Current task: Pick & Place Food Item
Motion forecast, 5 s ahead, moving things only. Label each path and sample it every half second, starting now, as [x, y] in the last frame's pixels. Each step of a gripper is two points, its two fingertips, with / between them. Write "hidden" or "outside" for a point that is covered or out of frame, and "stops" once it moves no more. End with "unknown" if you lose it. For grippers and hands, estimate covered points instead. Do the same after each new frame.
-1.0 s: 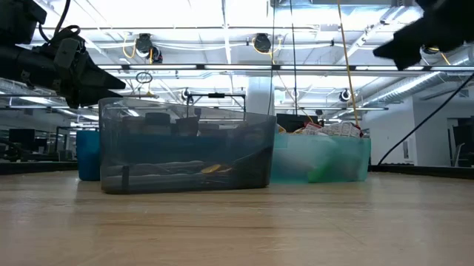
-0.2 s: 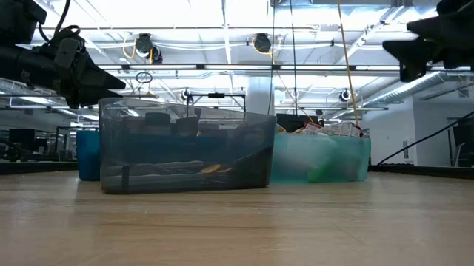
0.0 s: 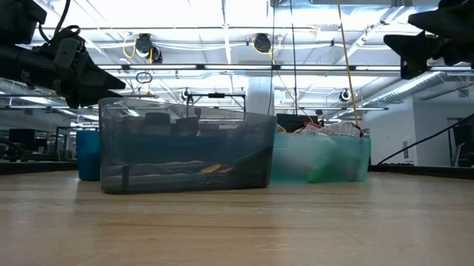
robot's right gripper: [406, 43]/[384, 58] [443, 22]/[406, 38] stops

